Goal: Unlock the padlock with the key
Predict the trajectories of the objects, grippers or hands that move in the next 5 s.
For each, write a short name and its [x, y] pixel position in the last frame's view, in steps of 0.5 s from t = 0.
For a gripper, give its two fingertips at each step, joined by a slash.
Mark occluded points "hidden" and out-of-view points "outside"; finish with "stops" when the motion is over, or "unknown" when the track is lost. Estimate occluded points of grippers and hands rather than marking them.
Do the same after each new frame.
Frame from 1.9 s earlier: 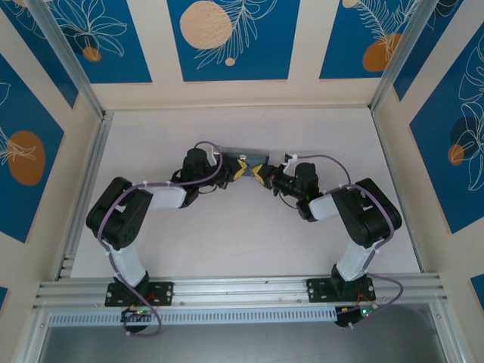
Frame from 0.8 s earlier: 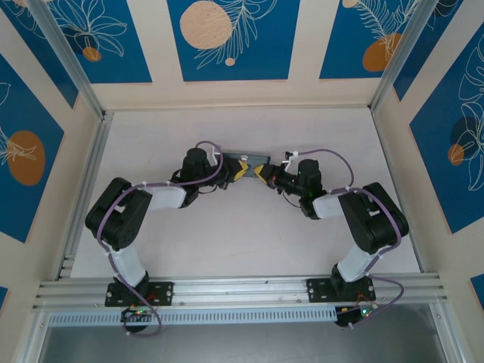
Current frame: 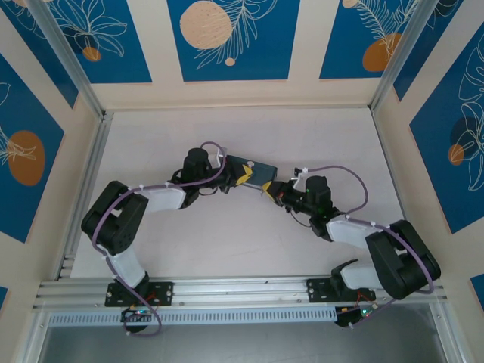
blue painted tin box: [252, 173] [252, 174] [252, 174] [251, 173] [250, 171] [248, 168] [246, 164] [244, 162] [244, 163] [248, 164] [252, 166]
small padlock: [249, 171] [249, 171] [249, 171] [248, 172] [247, 170] [245, 170] [243, 169] [242, 168] [243, 169] [247, 175] [251, 181]
small silver key: [262, 188] [261, 185] [258, 181] [256, 178] [255, 176] [253, 175] [252, 174] [250, 173] [251, 173] [254, 178] [258, 184]
robot's right gripper: [265, 186]/[265, 186] [265, 184]/[265, 184] [262, 180]/[262, 180] [261, 178]/[261, 178] [259, 175]/[259, 175] [258, 175]/[258, 175] [254, 174]/[254, 174] [254, 173]/[254, 173] [252, 170]/[252, 170] [256, 176]/[256, 176] [261, 182]/[261, 182]

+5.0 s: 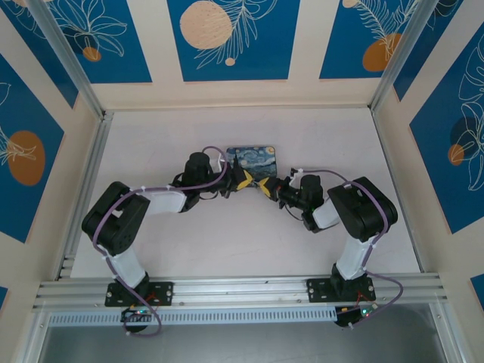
blue painted tin box: [252, 166] [252, 166] [253, 166] [252, 166] [251, 166] [250, 167] [244, 171] [239, 173] [242, 172] [245, 169] [247, 165]
small padlock: [251, 181] [252, 183] [253, 184] [252, 185] [252, 185] [251, 186] [247, 188] [244, 190] [245, 190] [247, 187] [247, 183]
small silver key: [258, 184] [266, 179] [279, 160] [281, 148] [260, 149] [267, 145] [262, 149] [260, 149] [263, 142] [253, 157] [253, 158]
robot's left gripper: [251, 179]/[251, 179] [250, 184]/[251, 182] [236, 198]/[253, 196] [233, 197]/[252, 197] [230, 200]/[248, 201] [230, 199]/[248, 200] [231, 192]/[249, 194] [229, 198]/[247, 198] [232, 200]/[249, 200] [234, 195]/[251, 198] [242, 187]/[259, 192]
robot's right gripper: [261, 182]/[261, 182] [266, 182]/[266, 182] [283, 156]/[283, 156] [285, 148]/[285, 148] [258, 152]/[258, 152] [278, 139]/[278, 139] [276, 149]/[276, 149] [266, 150]/[266, 150] [264, 141]/[264, 141] [256, 157]/[256, 157] [256, 158]/[256, 158]

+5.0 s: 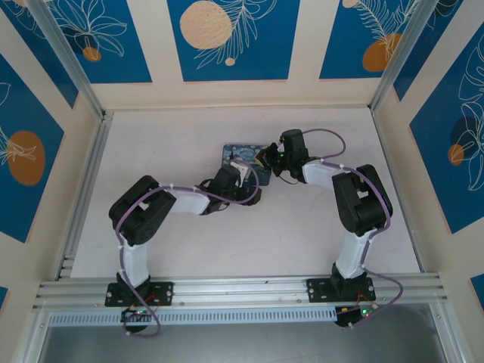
robot's left gripper: [242, 188]/[258, 193] [249, 182]/[264, 184] [251, 180]/[264, 177] [253, 182]/[263, 176] [250, 180]/[260, 173] [252, 178]/[261, 172] stops

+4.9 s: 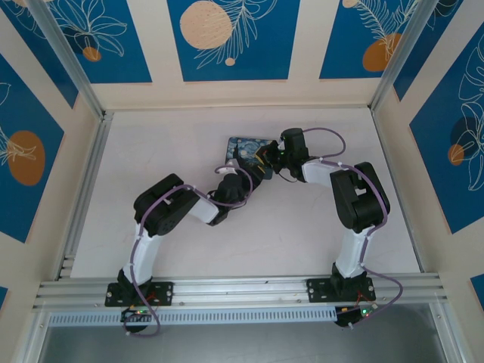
blue painted tin box: [250, 158] [250, 158] [250, 158] [250, 157] [250, 157] [246, 158] [252, 165] [258, 170] [258, 172] [255, 173] [254, 172]
small silver key: [253, 155] [253, 155] [253, 155] [253, 155] [253, 154] [253, 148] [264, 173] [269, 197] [270, 196] [268, 193] [263, 188]
robot's left gripper: [255, 177]/[261, 170] [256, 176]/[260, 170] [252, 180]/[256, 174] [253, 179]/[256, 173] [255, 176]/[255, 175] [246, 177]/[246, 177] [248, 185]/[248, 184] [254, 186]/[254, 186] [255, 176]/[256, 176] stops
robot's right gripper: [256, 154]/[256, 154] [256, 154]/[256, 154] [256, 154]/[256, 154] [256, 154]/[256, 154] [256, 153]/[256, 153] [256, 150]/[256, 150] [267, 169]/[267, 169] [272, 197]/[272, 197] [274, 195]/[274, 195] [271, 192]/[271, 192] [264, 184]/[264, 184]

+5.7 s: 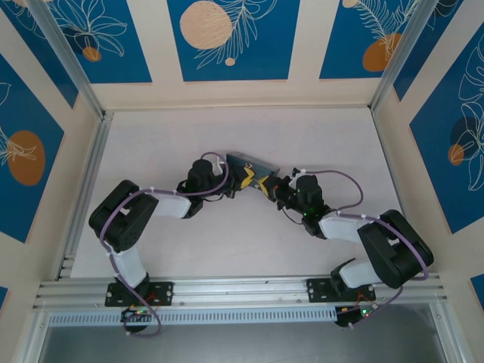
blue painted tin box: [253, 172] [251, 170] [248, 167] [244, 165] [241, 162] [238, 160] [236, 159] [235, 159] [234, 159] [238, 161] [240, 162]
small padlock: [249, 172] [248, 172] [246, 171] [243, 170] [241, 169] [239, 167] [237, 165] [236, 164] [235, 164] [239, 165] [240, 166]
small silver key: [257, 181] [256, 179] [253, 177] [251, 176] [248, 174] [246, 172] [245, 171] [243, 170] [242, 169] [246, 169] [247, 171]
robot's left gripper: [252, 175]/[253, 175] [252, 175]/[252, 174] [251, 175]/[252, 174] [249, 172]/[249, 171] [246, 172]/[246, 172] [244, 170]/[244, 170] [243, 169]/[243, 169] [244, 170]/[245, 169] [241, 167]/[241, 167] [244, 168]/[244, 168] [244, 169]/[244, 168]
robot's right gripper: [261, 180]/[261, 180] [259, 178]/[259, 178] [258, 178]/[258, 178] [254, 174]/[254, 174] [252, 173]/[252, 173] [250, 170]/[250, 170] [248, 170]/[248, 170] [249, 171]/[249, 171] [245, 167]/[245, 167] [249, 168]/[249, 168] [249, 169]/[249, 169]

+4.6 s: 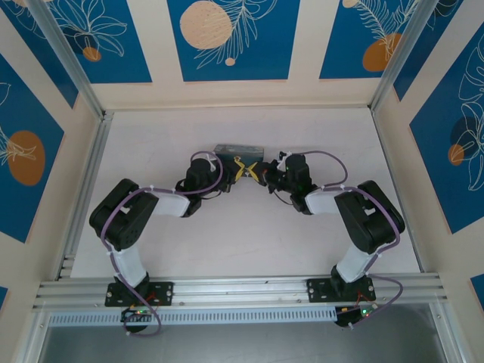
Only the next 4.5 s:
blue painted tin box: [239, 161] [240, 164] [245, 178] [247, 179] [248, 179] [247, 178] [245, 177] [244, 176] [239, 172] [236, 171]
small padlock: [240, 165] [241, 167] [245, 178] [246, 181] [247, 183] [245, 184] [244, 183] [242, 182] [239, 180] [238, 177]
small silver key: [247, 169] [247, 173] [251, 184] [253, 187] [253, 189] [252, 190] [250, 189] [249, 188] [245, 184] [243, 180]
robot's left gripper: [244, 168]/[244, 168] [245, 171]/[245, 170] [248, 182]/[248, 182] [249, 187]/[249, 187] [249, 188]/[250, 187] [248, 189]/[248, 188] [248, 189]/[248, 189] [247, 188]/[247, 187] [243, 185]/[243, 184] [242, 181]/[242, 180]
robot's right gripper: [249, 168]/[249, 168] [250, 172]/[250, 172] [254, 184]/[254, 184] [257, 188]/[257, 188] [258, 188]/[258, 188] [255, 190]/[255, 190] [255, 190]/[255, 190] [253, 188]/[253, 188] [248, 184]/[248, 184] [244, 179]/[244, 179]

